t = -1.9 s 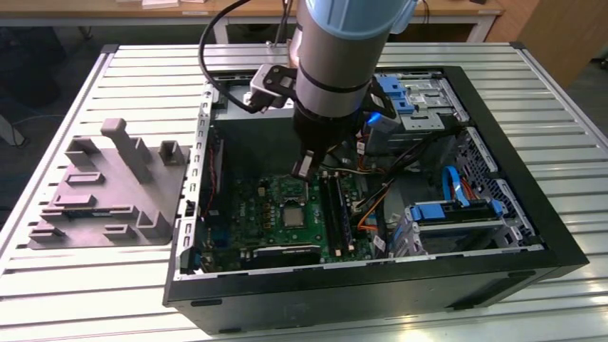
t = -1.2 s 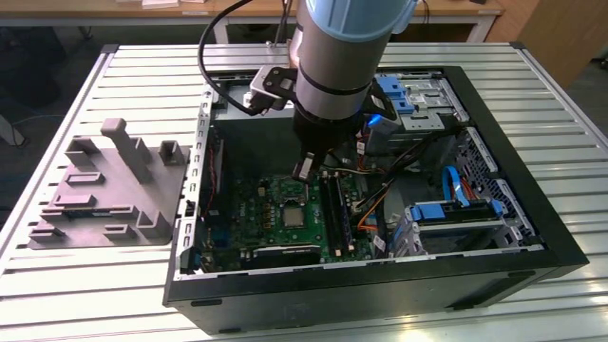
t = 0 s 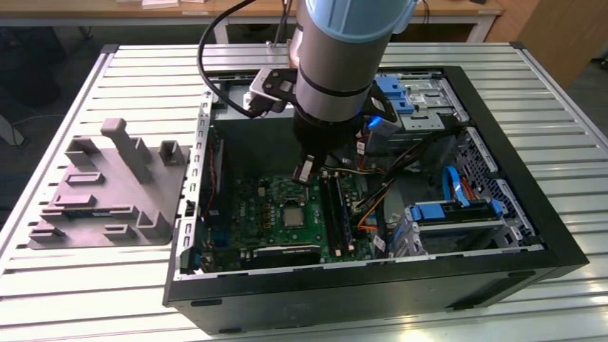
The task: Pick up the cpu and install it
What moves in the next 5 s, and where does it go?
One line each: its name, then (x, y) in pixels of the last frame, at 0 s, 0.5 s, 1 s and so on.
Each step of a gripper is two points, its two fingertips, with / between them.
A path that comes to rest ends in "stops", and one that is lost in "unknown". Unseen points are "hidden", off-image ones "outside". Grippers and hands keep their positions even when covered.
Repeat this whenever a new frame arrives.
metal CPU socket load plate: (291, 190) (291, 190) (291, 191) (291, 193) (292, 201) (293, 209) (294, 218) stops
gripper: (313, 180)/(313, 180) (313, 182)/(313, 182) (313, 184)/(313, 184) (314, 185)/(313, 186) (313, 188)/(313, 188) (311, 191)/(311, 192) stops

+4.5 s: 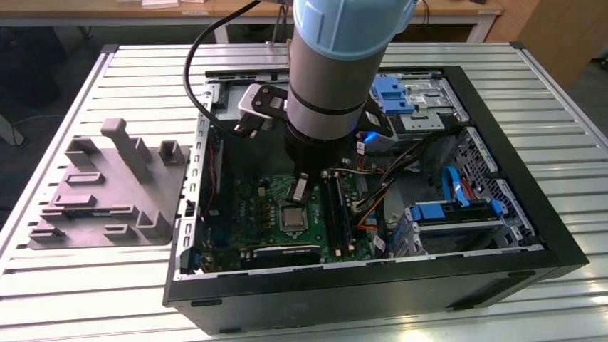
gripper: (308, 195)/(308, 196) (308, 194)/(308, 194) (309, 190)/(309, 190) (311, 184)/(311, 184) (316, 180)/(316, 181) (318, 177)/(318, 177) (320, 175)/(320, 176) (321, 173)/(321, 173) stops

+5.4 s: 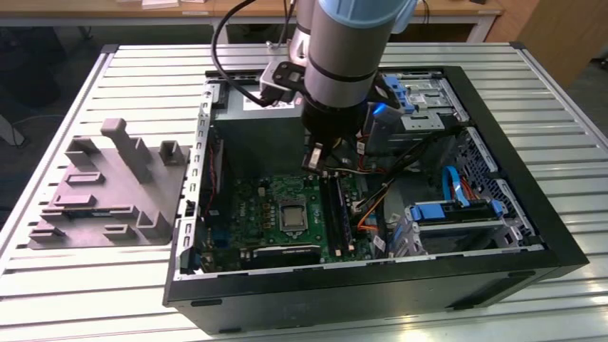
gripper: (319, 170)/(319, 170) (319, 170)/(319, 171) (318, 171)/(318, 171) (318, 174)/(318, 174) (318, 177)/(318, 178) (318, 180)/(318, 180) stops

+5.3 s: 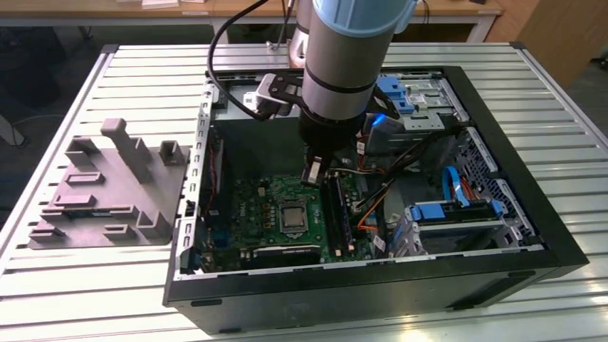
gripper: (318, 184)/(318, 184) (318, 185)/(318, 185) (317, 186)/(317, 186) (317, 188)/(317, 188) (317, 191)/(317, 191) (318, 192)/(317, 192) (318, 192)/(317, 192) (317, 192)/(317, 193) (317, 194)/(317, 195) stops

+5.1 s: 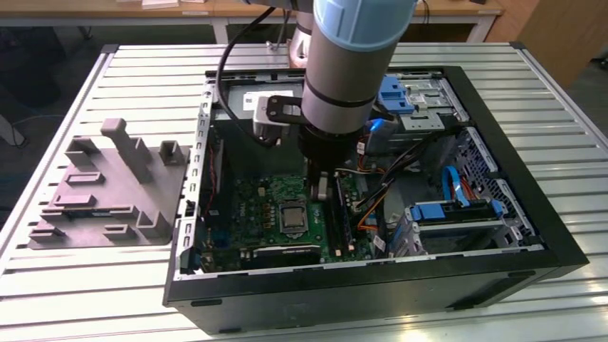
thin metal socket lever: (308, 198) (308, 199) (308, 200) (308, 201) (308, 202) (308, 204) (308, 206) (308, 207) stops
gripper: (317, 198)/(317, 198) (317, 200)/(317, 200) (317, 200)/(317, 200) (317, 201)/(317, 201) (317, 206)/(317, 206) (318, 210)/(318, 211) (318, 214)/(318, 214) (318, 217)/(318, 217) stops

